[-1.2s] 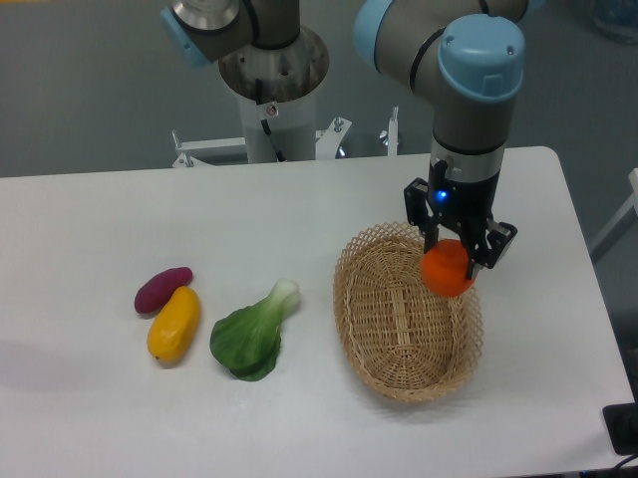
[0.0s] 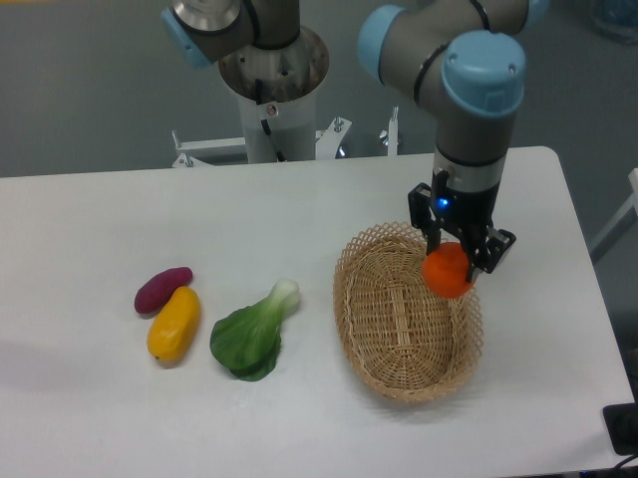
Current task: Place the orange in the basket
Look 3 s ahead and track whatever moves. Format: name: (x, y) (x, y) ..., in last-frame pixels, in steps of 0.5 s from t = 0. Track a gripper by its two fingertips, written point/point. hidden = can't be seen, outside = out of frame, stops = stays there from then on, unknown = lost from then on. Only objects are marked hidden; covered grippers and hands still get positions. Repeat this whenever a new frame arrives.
orange: (449, 271) (446, 313) (428, 341) (417, 346) stops
gripper: (465, 273)/(433, 253) (473, 322)/(440, 308) (442, 346)/(408, 334) (434, 350)/(397, 337) (448, 352)/(394, 332) (475, 348)/(416, 327) (497, 318)/(436, 291)

